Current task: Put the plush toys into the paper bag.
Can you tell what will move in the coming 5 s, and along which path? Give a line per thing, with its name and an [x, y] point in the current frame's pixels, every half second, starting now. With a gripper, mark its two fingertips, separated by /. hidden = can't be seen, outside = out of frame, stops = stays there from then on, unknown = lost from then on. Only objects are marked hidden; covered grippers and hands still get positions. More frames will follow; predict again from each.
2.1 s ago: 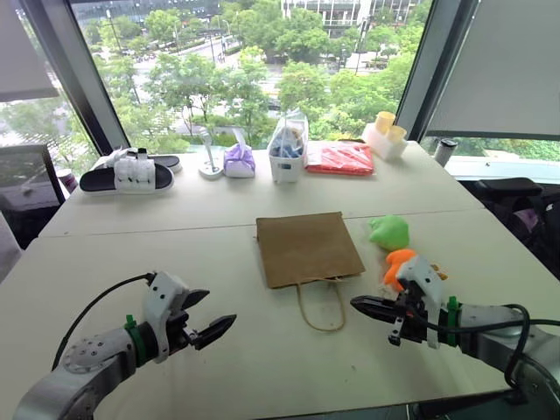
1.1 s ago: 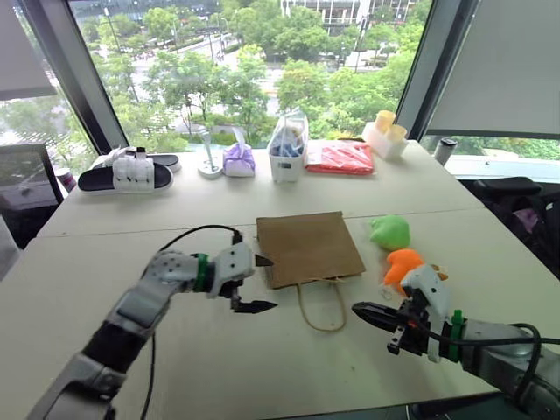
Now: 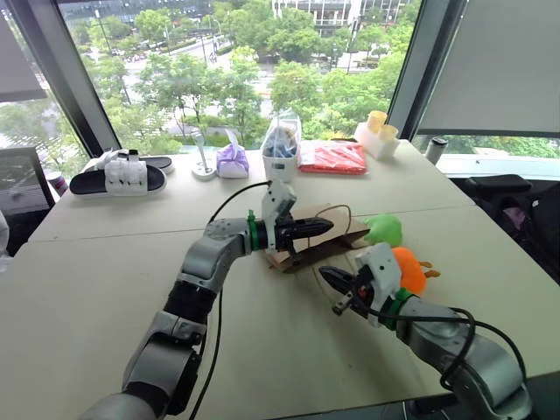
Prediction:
brown paper bag: [311, 240] [303, 250] [289, 261] [278, 262] [275, 264] [270, 263] [266, 261] [265, 259] [266, 257] [271, 253] [275, 252]
orange plush toy: [405, 269] [404, 268] [399, 267] [393, 266] [392, 266] [392, 266] [392, 266] [392, 267] [394, 259] [387, 217] [353, 206]
left gripper: [333, 223]/[334, 226] [330, 229]/[332, 231] [335, 212]/[336, 215] [337, 199]/[338, 202] [360, 203]/[361, 207] [339, 207]/[341, 210] [318, 212]/[320, 215] [317, 213]/[319, 216] [318, 207]/[320, 210] [320, 198]/[322, 201] [323, 194]/[325, 196]
right gripper: [318, 270]/[321, 268] [315, 260]/[317, 257] [293, 260]/[296, 256] [281, 262]/[285, 256] [277, 265]/[282, 257] [289, 255]/[293, 250] [337, 243]/[353, 240] [383, 249]/[415, 241] [378, 254]/[401, 241] [372, 211]/[388, 204] [339, 198]/[350, 196]

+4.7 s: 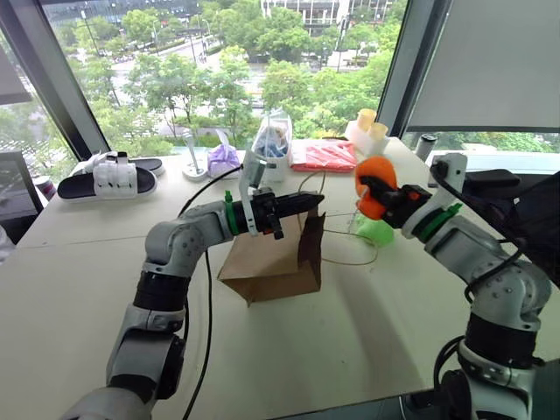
brown paper bag: [275, 252] [275, 252] [277, 258] [279, 262] [277, 262] stops
orange plush toy: [375, 187] [339, 218] [324, 237] [310, 254] hidden hidden hidden hidden hidden hidden hidden
green plush toy: [373, 228] [373, 228] [373, 228] [373, 228] hidden [369, 227] [370, 207] [370, 188] [330, 243] [311, 246] [311, 262]
left gripper: [323, 195]/[325, 198] [324, 192]/[326, 195] [332, 201]/[334, 204] [338, 208]/[339, 211] [326, 203]/[328, 206] [330, 214]/[332, 217] [324, 207]/[326, 210] [318, 199]/[320, 202] [320, 200]/[322, 203] [314, 202]/[316, 204] [316, 204]/[318, 206]
right gripper: [360, 180]/[372, 177] [325, 209]/[335, 208] [307, 233]/[315, 227] [291, 253]/[297, 241] [304, 241]/[314, 220] [364, 192]/[396, 191] [362, 190]/[381, 186] [361, 188]/[367, 181] [317, 246]/[322, 236] [296, 251]/[301, 239] [298, 250]/[304, 214]

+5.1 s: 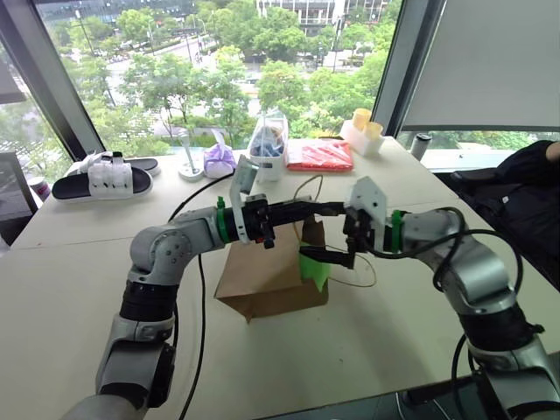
brown paper bag: [274, 262] [275, 262] [273, 262] [302, 246] [308, 252] [311, 257] [312, 258] [319, 258] [326, 259] [334, 261] [341, 262]
green plush toy: [312, 267] [304, 269] [301, 271] [313, 254] [307, 254] [307, 258] [305, 259] hidden hidden hidden hidden
left gripper: [317, 204]/[318, 207] [315, 198]/[316, 201] [314, 198]/[315, 201] [317, 182]/[319, 184] [306, 182]/[308, 184] [286, 184]/[297, 188] [267, 202]/[284, 212] [286, 243]/[309, 265] [305, 268]/[329, 296] [313, 271]/[325, 286] [317, 270]/[319, 273]
right gripper: [299, 249]/[305, 207] [363, 248]/[387, 239] [361, 254]/[368, 251] [379, 197]/[383, 195] [379, 181]/[383, 180] [372, 203]/[376, 202] [355, 248]/[367, 248] [331, 263]/[337, 261] [317, 270]/[320, 268] [327, 269]/[330, 267] [343, 266]/[346, 264]

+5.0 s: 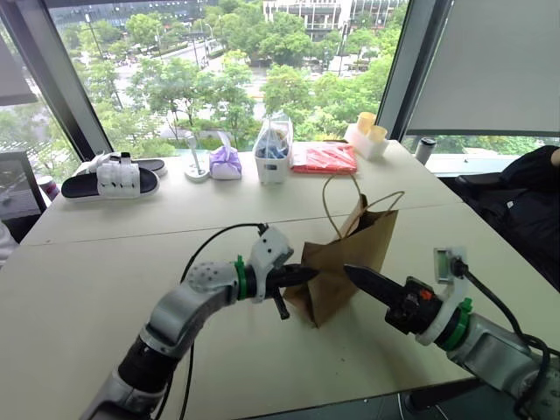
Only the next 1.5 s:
brown paper bag: [341, 262] [337, 256] [332, 250] [329, 246]
left gripper: [317, 270]/[319, 273] [295, 251]/[298, 266] [272, 231]/[278, 258] [239, 234]/[250, 267]
right gripper: [343, 266]/[346, 264] [341, 277]/[343, 276] [338, 289]/[341, 287] [340, 297]/[343, 296]

